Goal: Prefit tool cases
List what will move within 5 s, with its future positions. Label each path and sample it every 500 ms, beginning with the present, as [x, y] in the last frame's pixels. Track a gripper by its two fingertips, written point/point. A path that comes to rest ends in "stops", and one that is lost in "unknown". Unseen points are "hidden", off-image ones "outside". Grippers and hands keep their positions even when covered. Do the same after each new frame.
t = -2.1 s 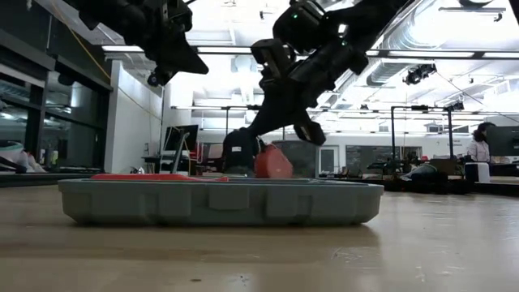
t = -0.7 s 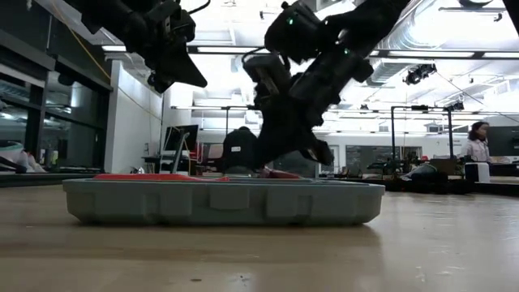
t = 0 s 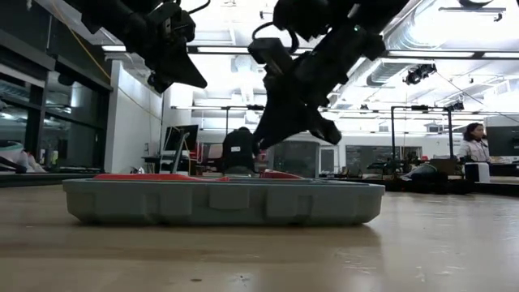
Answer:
red and black pliers: hidden hidden hidden hidden hidden hidden hidden hidden hidden [187, 165] [213, 112]
robot's left gripper: [207, 85]/[207, 85] [206, 85]/[206, 85] [199, 47]/[199, 47] [201, 55]/[201, 55] [207, 65]/[207, 65] [190, 145]/[190, 145] [180, 163]/[184, 163] [164, 185]/[169, 186] [166, 187]/[167, 187] [182, 162]/[183, 162] [198, 110]/[198, 108]
robot's right gripper: [257, 141]/[262, 146] [282, 180]/[282, 180] [219, 94]/[219, 94] [222, 78]/[222, 78] [215, 85]/[215, 85] [246, 79]/[246, 79] [247, 81]/[247, 81] [247, 83]/[247, 83] [247, 85]/[247, 85] [270, 89]/[270, 89] [344, 92]/[344, 92]

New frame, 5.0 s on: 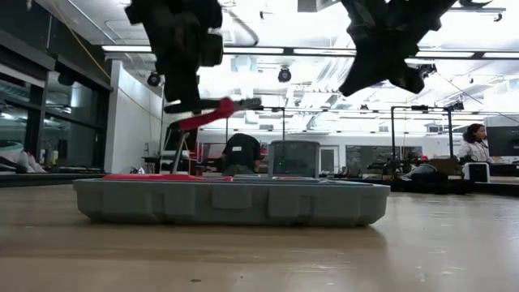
red and black pliers: [213, 112] [222, 121] [219, 156] [223, 164] [229, 166] [234, 174] [237, 178] [237, 178] [239, 178] [233, 179] [230, 179]
gray plastic tool case: [231, 202] [231, 202] [232, 202] [232, 202] [232, 202] [239, 202] [241, 202] [241, 202] [243, 202] [237, 202] [234, 203]
robot's left gripper: [198, 110]/[198, 108] [199, 130]/[199, 127] [190, 175]/[189, 174] [211, 160]/[211, 159] [200, 172]/[199, 171] [210, 186]/[209, 186] [213, 171]/[214, 169] [216, 73]/[217, 65] [194, 79]/[196, 70] [171, 40]/[172, 26] [165, 47]/[167, 34]
robot's right gripper: [344, 92]/[344, 92] [352, 102]/[352, 102] [353, 102]/[353, 102] [353, 102]/[353, 102] [353, 103]/[353, 103] [352, 103]/[352, 103] [342, 106]/[342, 106] [276, 150]/[276, 150] [254, 110]/[254, 110] [195, 71]/[195, 71] [195, 42]/[195, 42]

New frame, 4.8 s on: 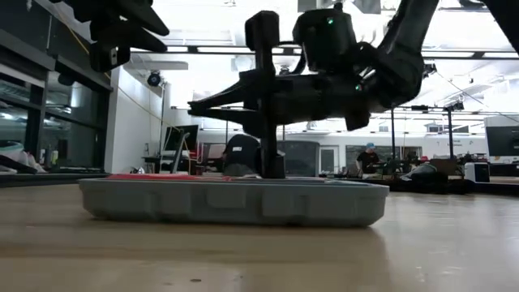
gray plastic tool case: [234, 203] [237, 203] [244, 202] [244, 202] [244, 202] [244, 202] [244, 202] [244, 203] [245, 204] stops
robot's left gripper: [165, 47]/[166, 34] [165, 48]/[167, 35] [166, 55]/[167, 43] [176, 81]/[178, 72] [215, 124]/[215, 116] [255, 149]/[254, 144] [255, 173]/[254, 168] [256, 177]/[255, 171] [261, 177]/[261, 171] [254, 173]/[253, 165] [250, 183]/[249, 175]
robot's right gripper: [190, 108]/[190, 108] [197, 117]/[197, 117] [200, 74]/[200, 74] [236, 69]/[236, 69] [312, 122]/[312, 122] [352, 167]/[352, 167] [411, 198]/[411, 198] [417, 202]/[417, 202] [418, 203]/[418, 203] [422, 205]/[422, 205] [424, 207]/[424, 207]

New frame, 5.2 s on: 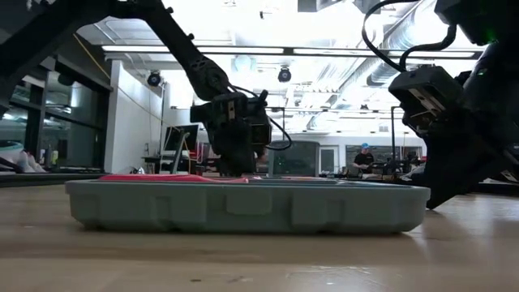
gray plastic tool case: [247, 206] [249, 209] [250, 212] [251, 213] [252, 214] [252, 214] [252, 215] [252, 216] [247, 220] [240, 221] [238, 221]
robot's left gripper: [251, 175]/[250, 167] [249, 183]/[249, 174] [245, 182]/[245, 173] [249, 176]/[250, 162] [243, 188]/[244, 174] [238, 198]/[238, 186] [237, 195]/[237, 182] [239, 184]/[239, 171] [237, 183]/[237, 183] [232, 175]/[232, 175] [237, 171]/[237, 167]

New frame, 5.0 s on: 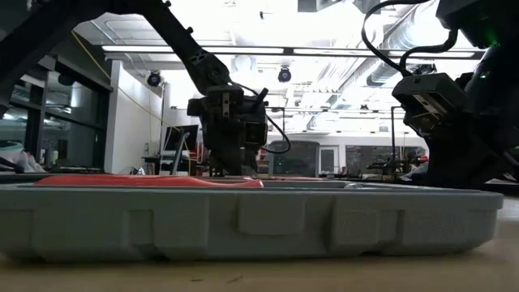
red tape measure: hidden hidden hidden hidden hidden [269, 167] [267, 165] [267, 165] [277, 158] [278, 152] [279, 148]
red and black pliers: hidden hidden hidden hidden hidden [219, 172] [218, 171] [218, 171] [227, 167] [228, 164] [228, 162]
gray plastic tool case: [238, 221] [238, 221] [242, 226] [229, 217] [226, 203] [234, 189] [240, 187] [240, 187] [247, 181] [257, 178] [257, 176]
robot's left gripper: [237, 171]/[237, 167] [234, 184]/[234, 161] [235, 182]/[235, 166] [231, 178]/[231, 177] [223, 168]/[223, 168] [224, 150]/[224, 150] [224, 149]/[224, 149] [224, 149]/[224, 148] [231, 140]/[231, 140] [231, 125]/[231, 125] [230, 114]/[230, 114]
robot's right gripper: [426, 210]/[426, 210] [427, 210]/[427, 210] [427, 210]/[427, 210] [427, 210]/[427, 210] [427, 210]/[427, 210] [390, 182]/[390, 182] [354, 162]/[354, 162] [341, 177]/[341, 177] [340, 188]/[340, 188] [344, 191]/[344, 191] [330, 149]/[330, 149]

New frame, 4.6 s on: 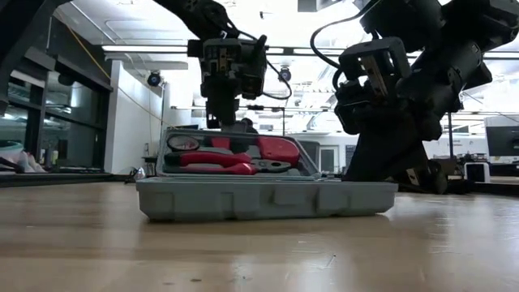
red tape measure: [277, 151] [280, 147] [282, 144] [287, 135] [298, 109] hidden hidden hidden hidden hidden hidden
red and black pliers: [228, 163] [228, 162] [228, 161] [228, 157] [224, 144] hidden hidden hidden hidden hidden hidden
gray plastic tool case: [259, 178] [257, 176] [254, 175] [252, 167] [236, 149] [202, 176] [199, 174] [199, 174] [220, 176] [284, 177] [284, 177]
robot's left gripper: [230, 123]/[230, 123] [231, 113]/[231, 113] [232, 113]/[232, 113] [233, 109]/[233, 109] [249, 46]/[249, 46] [217, 157]/[218, 151] [235, 51]/[237, 42] [103, 118]/[103, 113] [101, 207]/[103, 204] [181, 186]/[185, 183] [199, 66]/[202, 60]
robot's right gripper: [346, 192]/[346, 192] [346, 146]/[346, 146] [409, 172]/[409, 172] [383, 202]/[383, 202] [349, 218]/[349, 218] [402, 208]/[402, 208] [388, 118]/[388, 118] [305, 117]/[305, 117] [298, 132]/[298, 132] [308, 149]/[308, 149] [320, 8]/[320, 8]

